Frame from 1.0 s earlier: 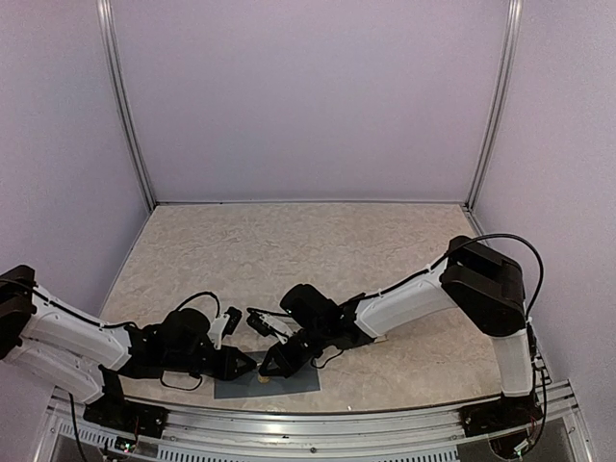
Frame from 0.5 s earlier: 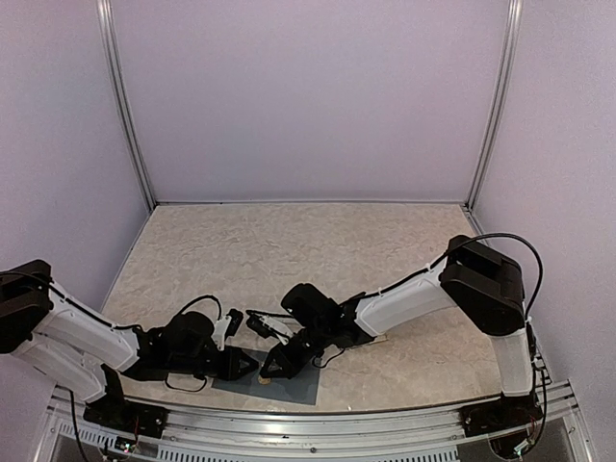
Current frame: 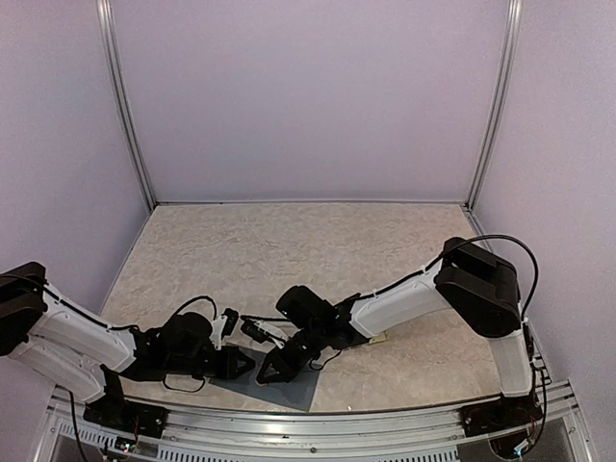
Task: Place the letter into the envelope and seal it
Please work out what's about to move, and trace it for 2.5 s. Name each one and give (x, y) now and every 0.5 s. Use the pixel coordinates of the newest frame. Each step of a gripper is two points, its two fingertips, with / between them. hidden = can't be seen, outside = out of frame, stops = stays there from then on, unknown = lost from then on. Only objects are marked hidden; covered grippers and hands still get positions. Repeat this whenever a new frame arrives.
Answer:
robot's left gripper: (252, 363)/(254, 363) (252, 363)/(253, 363) (228, 330)/(246, 330) (183, 261)/(208, 251) (107, 262)/(137, 249) (110, 264)/(141, 253)
robot's right gripper: (260, 381)/(260, 381) (257, 387)/(258, 386) (270, 380)/(280, 366) (330, 278)/(351, 272) (457, 241)/(487, 243) (466, 252)/(498, 253)

